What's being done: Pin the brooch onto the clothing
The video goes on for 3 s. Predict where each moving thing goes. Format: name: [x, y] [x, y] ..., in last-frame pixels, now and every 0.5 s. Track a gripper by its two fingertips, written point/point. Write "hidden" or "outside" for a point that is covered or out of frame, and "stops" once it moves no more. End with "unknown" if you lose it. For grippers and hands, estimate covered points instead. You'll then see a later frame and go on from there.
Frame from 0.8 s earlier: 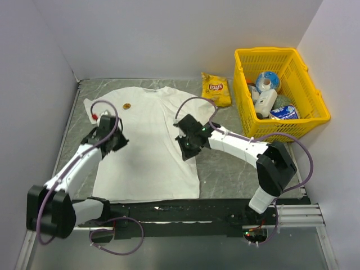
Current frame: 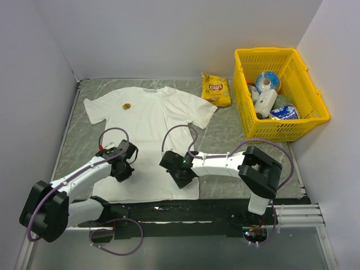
robot's left gripper: [127, 177]/[127, 177] [128, 185]/[128, 185] [135, 164]/[135, 164] [128, 126]/[143, 118] [127, 106]/[144, 99] [128, 108]/[144, 101] [130, 110]/[147, 104]
robot's right gripper: [183, 185]/[183, 185] [179, 192]/[179, 192] [183, 183]/[183, 183] [197, 142]/[204, 140] [203, 126]/[222, 123] [205, 125]/[223, 123] [207, 128]/[226, 124]

